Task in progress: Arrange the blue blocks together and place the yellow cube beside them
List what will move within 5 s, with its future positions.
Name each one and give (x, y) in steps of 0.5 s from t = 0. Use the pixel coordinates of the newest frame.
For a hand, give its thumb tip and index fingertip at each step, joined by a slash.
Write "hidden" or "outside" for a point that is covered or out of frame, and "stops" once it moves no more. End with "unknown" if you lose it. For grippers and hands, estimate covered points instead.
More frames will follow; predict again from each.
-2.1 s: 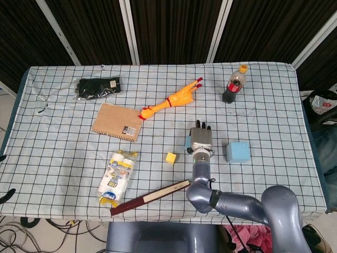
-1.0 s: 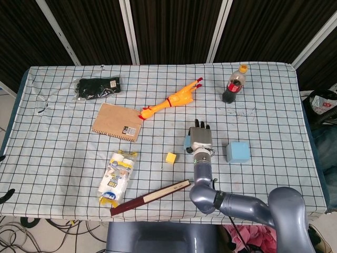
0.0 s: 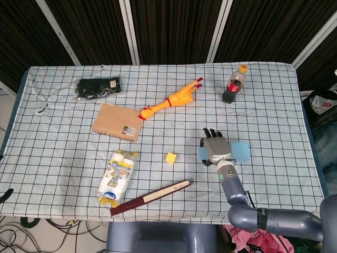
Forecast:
small blue block: (205, 153) (211, 153) (217, 151) (219, 151) (221, 151) stops
right robot hand: (204, 160)/(202, 146) (208, 161)/(206, 146) (215, 158)/(213, 143) (217, 158)/(216, 143) (219, 158)/(218, 144) (220, 158)/(219, 144) stops
human hand: outside (325, 85)/(323, 82) (324, 96)/(322, 94) outside (333, 137)/(333, 143) (332, 134)/(332, 139) (329, 137)/(329, 144) (328, 140)/(328, 147) outside outside outside

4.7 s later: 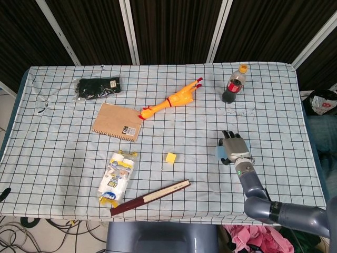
yellow cube: (171, 158) (171, 158) (171, 158) (171, 158) (171, 158) (171, 158) (171, 158) (171, 158) (172, 157) (173, 157) (177, 154)
right robot hand: (222, 159)/(220, 145) (222, 159)/(219, 144) (220, 160)/(216, 142) (205, 162)/(200, 142) (184, 168)/(179, 146) (175, 167)/(173, 149) (171, 165)/(171, 151) (169, 164)/(170, 151) (170, 162)/(171, 152) (171, 162)/(172, 152) (175, 159)/(176, 149)

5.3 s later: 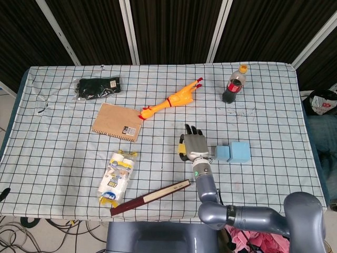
yellow cube: (182, 149) (201, 147) (203, 150) (205, 152) (207, 153) stops
right robot hand: (181, 154)/(181, 143) (200, 151)/(200, 141) (202, 155)/(202, 144) (204, 156)/(204, 146) (206, 157)/(206, 147) (208, 157)/(207, 147) (209, 158)/(207, 147) (208, 159)/(206, 147) (204, 160)/(201, 146) (203, 163)/(199, 150) (206, 164)/(203, 153)

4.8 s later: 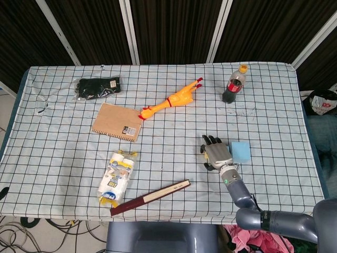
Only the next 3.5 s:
right robot hand: (205, 164)/(202, 152) (207, 164)/(204, 153) (209, 163)/(205, 153) (210, 163)/(207, 153) (210, 163)/(206, 152) (207, 158)/(203, 141) (225, 150)/(222, 127) (269, 163)/(271, 136)

